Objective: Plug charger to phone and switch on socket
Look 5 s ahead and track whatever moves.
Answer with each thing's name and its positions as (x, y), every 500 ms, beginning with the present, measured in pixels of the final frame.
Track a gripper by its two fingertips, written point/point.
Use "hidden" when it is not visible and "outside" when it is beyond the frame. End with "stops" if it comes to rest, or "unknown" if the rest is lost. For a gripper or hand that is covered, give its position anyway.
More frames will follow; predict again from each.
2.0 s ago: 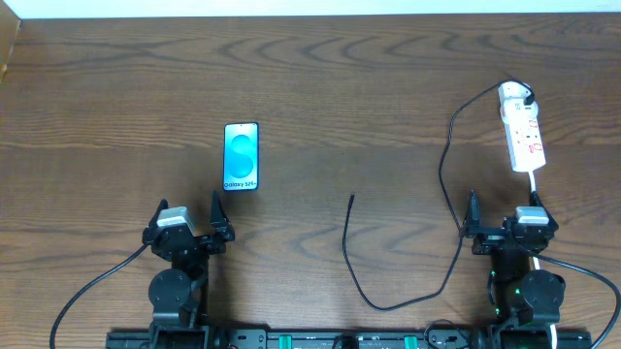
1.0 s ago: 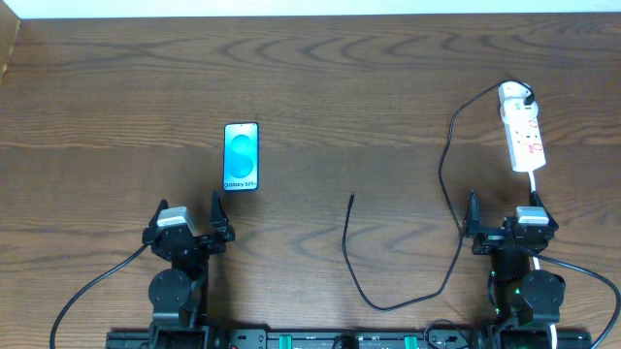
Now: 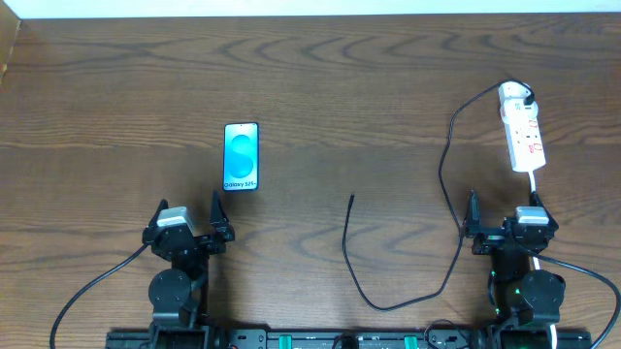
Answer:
robot's left gripper: (166, 201)/(215, 195) (166, 201)/(215, 195) (166, 201)/(215, 195) (166, 201)/(215, 195) (166, 201)/(215, 195) (166, 201)/(215, 195) (166, 201)/(215, 195) (166, 201)/(215, 195) (166, 202)/(215, 196) (155, 196)/(207, 190) (149, 183)/(204, 176)

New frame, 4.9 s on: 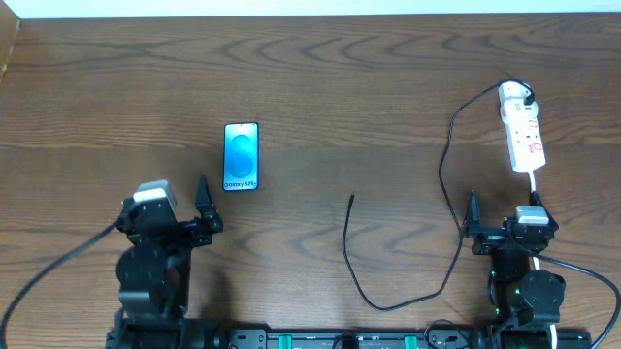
robot's left gripper: (150, 185)/(204, 178) (147, 167)/(203, 160) (151, 159)/(206, 153) (162, 162)/(213, 155) (164, 161)/(214, 154) (169, 160)/(223, 153) (188, 162)/(237, 154) (199, 159)/(246, 153) (204, 151)/(249, 146) (207, 144)/(251, 140) (215, 152)/(258, 151)

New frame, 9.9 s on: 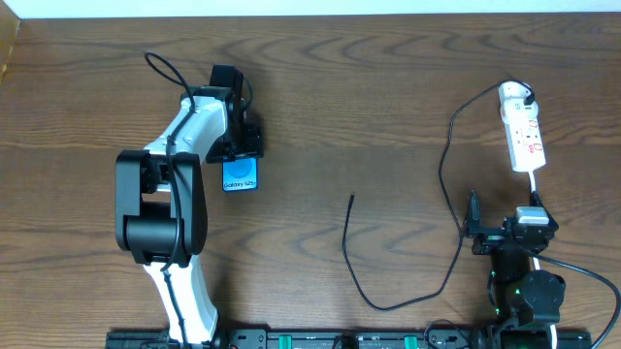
blue-screen smartphone: (239, 157) (239, 157) (239, 158) (239, 157) (238, 152) (242, 144) (270, 132) (303, 126) (318, 120) stops
robot's left gripper: (225, 159)/(255, 156) (225, 159)/(255, 156) (225, 159)/(255, 156) (224, 160)/(254, 157) (224, 158)/(254, 155) (227, 144)/(258, 140) (262, 134)/(288, 123) (301, 135)/(316, 108) (314, 133)/(322, 98) stops

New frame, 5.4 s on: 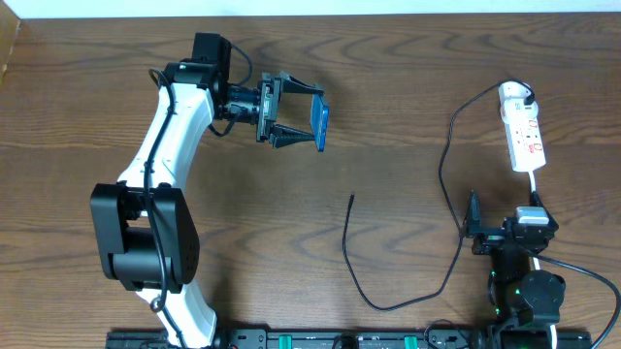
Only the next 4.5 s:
blue-screen smartphone: (319, 118) (319, 118) (319, 118) (319, 118) (319, 118) (319, 117) (319, 118) (319, 118) (315, 120) (305, 123)
robot's left gripper: (317, 132)/(322, 95) (317, 132)/(322, 95) (317, 132)/(322, 95) (317, 132)/(322, 94) (317, 132)/(322, 94) (317, 131)/(322, 93) (317, 131)/(322, 93) (317, 131)/(322, 93) (313, 133)/(321, 97) (301, 138)/(312, 104)
robot's right gripper: (473, 193)/(529, 195) (473, 193)/(529, 195) (473, 193)/(529, 195) (473, 193)/(529, 195) (473, 193)/(529, 195) (473, 192)/(529, 194) (474, 191)/(532, 192) (488, 167)/(551, 166) (448, 130)/(500, 117) (417, 117)/(452, 115)

